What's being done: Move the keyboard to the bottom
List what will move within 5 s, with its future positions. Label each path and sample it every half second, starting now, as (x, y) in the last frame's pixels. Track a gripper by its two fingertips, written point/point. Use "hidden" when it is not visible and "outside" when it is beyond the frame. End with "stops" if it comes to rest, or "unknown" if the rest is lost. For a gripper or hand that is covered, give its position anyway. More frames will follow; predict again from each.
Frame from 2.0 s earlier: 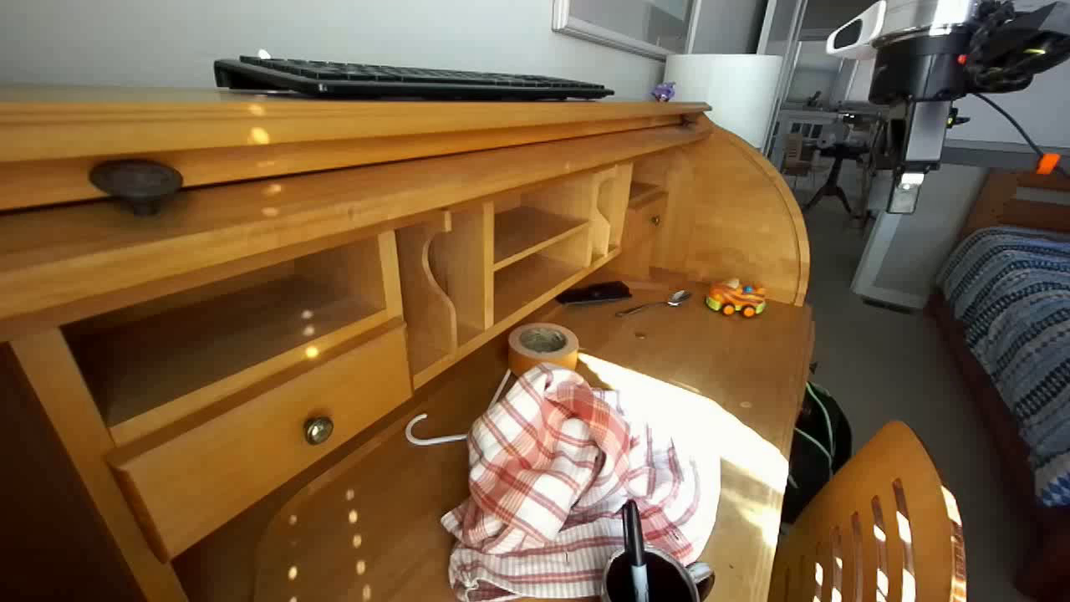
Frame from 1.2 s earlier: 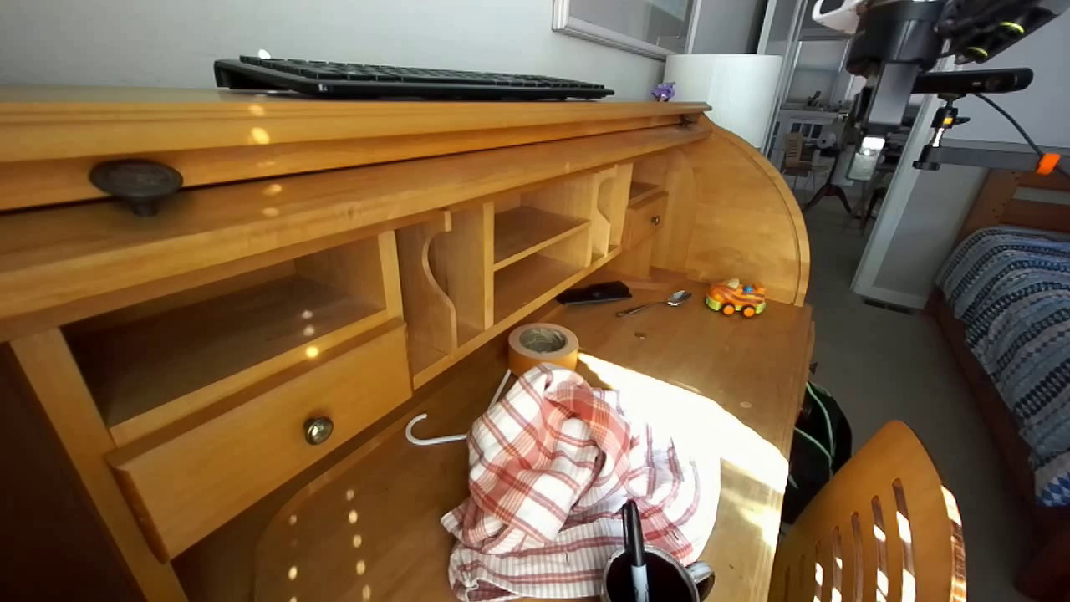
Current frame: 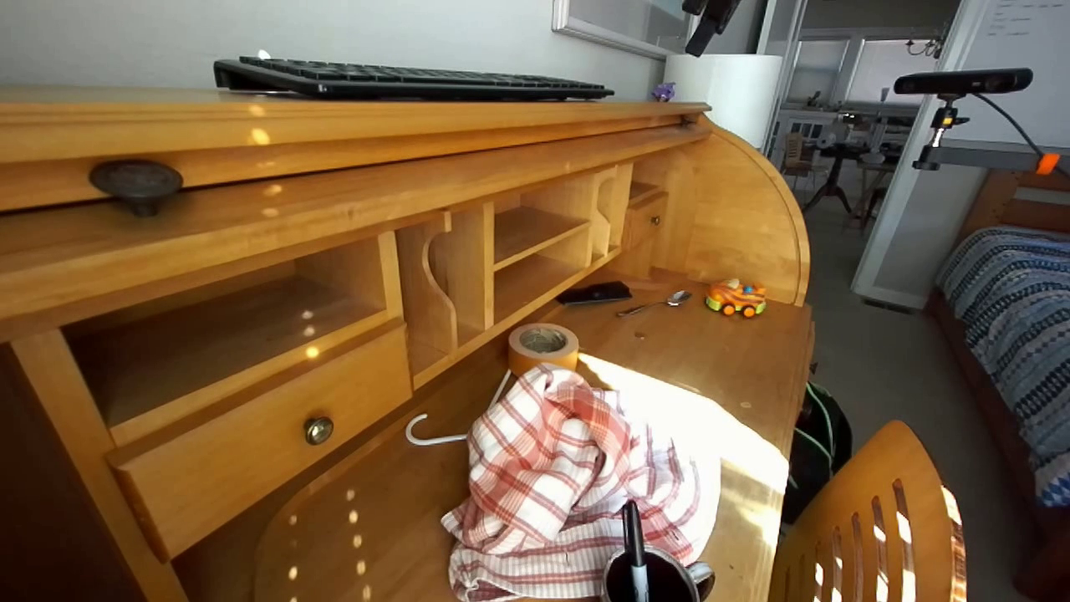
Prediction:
gripper: (693, 54)/(692, 16) (681, 58)/(679, 21) (632, 59)/(623, 21) (601, 81)/(587, 48) (594, 97)/(579, 67) (590, 98)/(574, 66) (593, 99)/(578, 61) (601, 98)/(592, 67) (613, 82)/(608, 51) (633, 61)/(632, 38) (634, 66)/(634, 60)

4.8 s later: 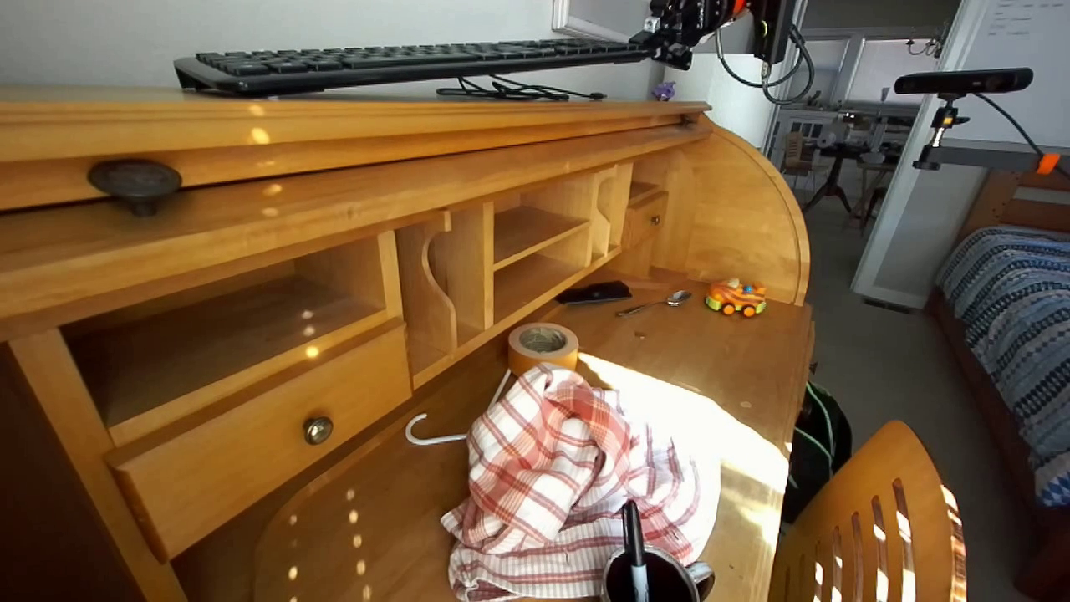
gripper: (635, 58)/(635, 51) (633, 81)/(633, 75) (627, 96)/(626, 90) (626, 96)/(625, 90) (667, 102)/(667, 96) (672, 105)/(670, 88) (663, 56)/(659, 0) (638, 87)/(628, 28) (624, 100)/(614, 39) (615, 102)/(605, 37) (605, 102)/(593, 33)

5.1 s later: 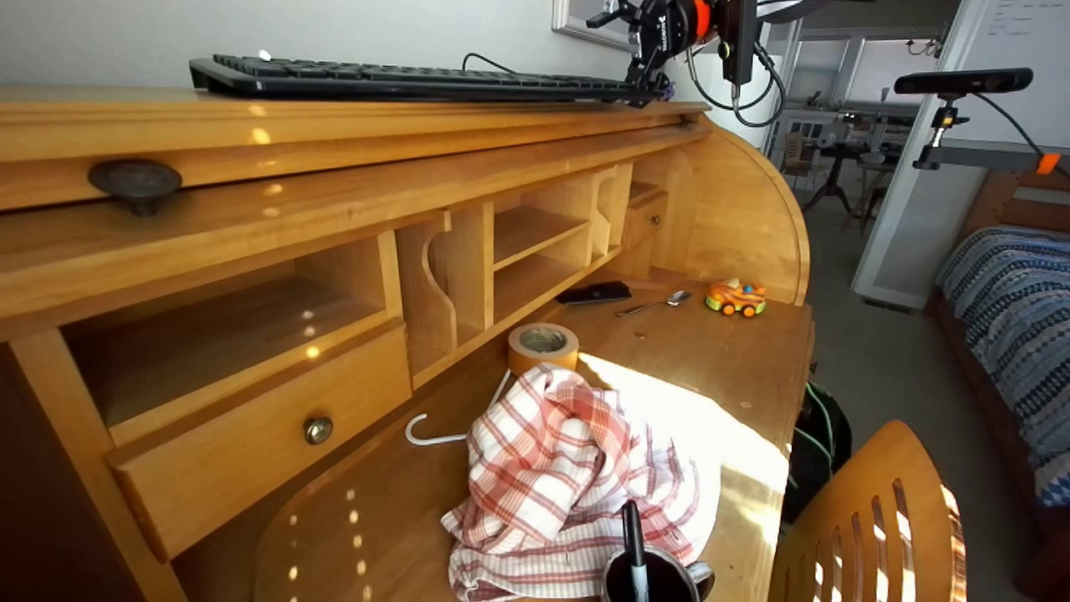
black keyboard: (413, 82) (405, 80) (396, 71) (396, 66) (405, 42) (414, 29) (421, 25) (421, 36) (420, 48) (419, 59) (418, 65)
gripper: (604, 102)/(592, 33) (595, 102)/(585, 49) (594, 88)/(591, 70) (598, 68)/(596, 51) (625, 29)/(624, 8) outside outside outside (635, 26)/(634, 6) (600, 60)/(597, 44) (592, 74)/(589, 59)

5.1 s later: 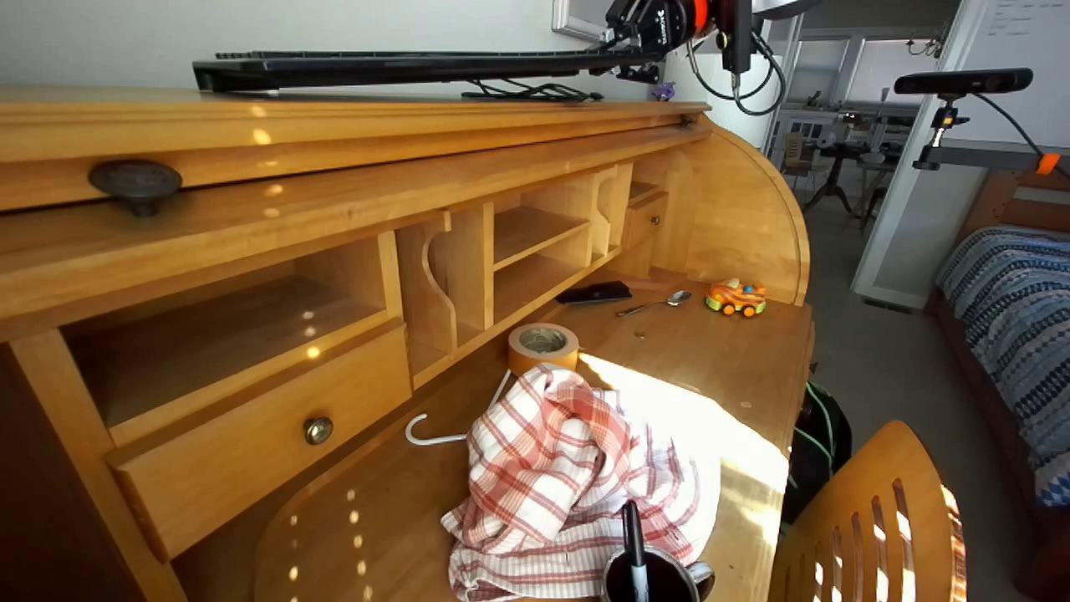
black keyboard: (418, 67) (418, 76) (414, 81) (413, 82) (413, 82) (411, 81) (409, 79) (409, 75) (411, 67) (431, 40) (447, 24)
gripper: (593, 74)/(589, 59) (596, 88)/(590, 69) (604, 101)/(588, 47) (607, 102)/(588, 38) (602, 104)/(584, 36) (600, 103)/(585, 30) (599, 102)/(588, 36) (593, 89)/(589, 67) (593, 81)/(590, 64) (631, 17)/outside outside

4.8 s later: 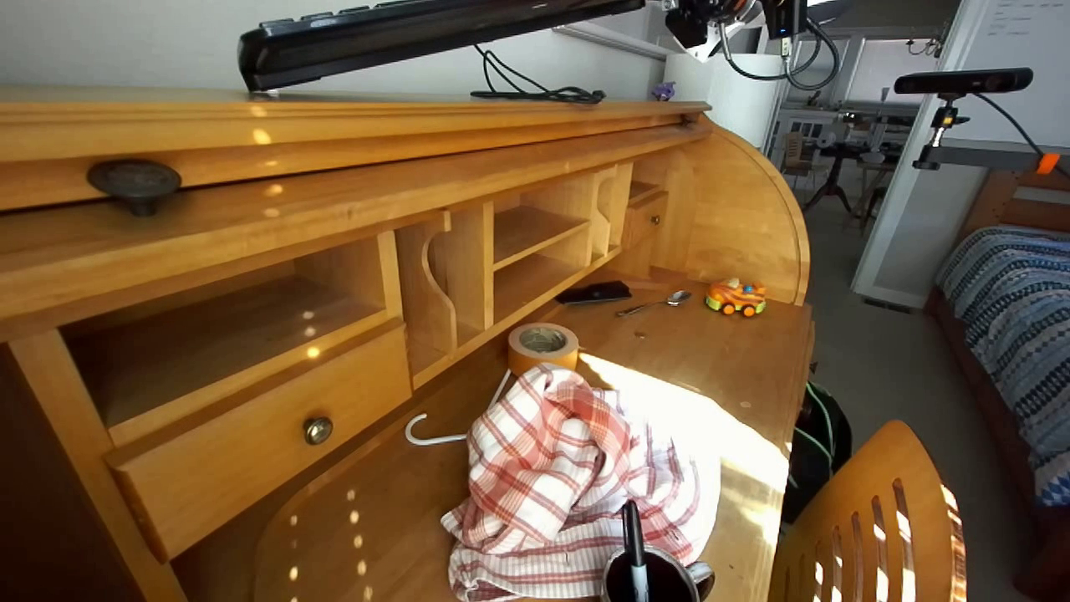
black keyboard: (445, 25) (451, 22) (466, 30) (421, 24) (391, 23) (362, 23) (341, 23) hidden hidden hidden hidden
gripper: outside outside (660, 3)/outside outside outside outside outside outside outside outside outside

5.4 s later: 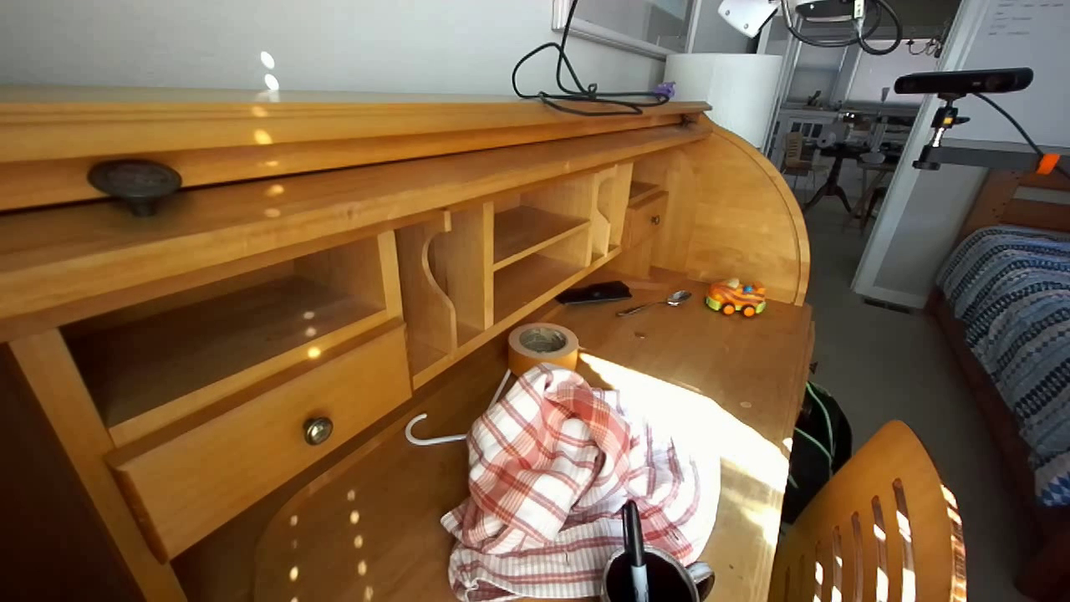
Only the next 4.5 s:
black keyboard: hidden (746, 107) (733, 171) (701, 253) (658, 305) (649, 357) (659, 393) (649, 403) (646, 417) (648, 434)
gripper: outside outside (773, 79)/(772, 61) (760, 136)/(760, 121) (722, 194)/(723, 181) (723, 251)/(724, 239) (724, 285)/(725, 275) (703, 300)/(702, 292) (702, 316)/(697, 296) (702, 322)/(693, 298)

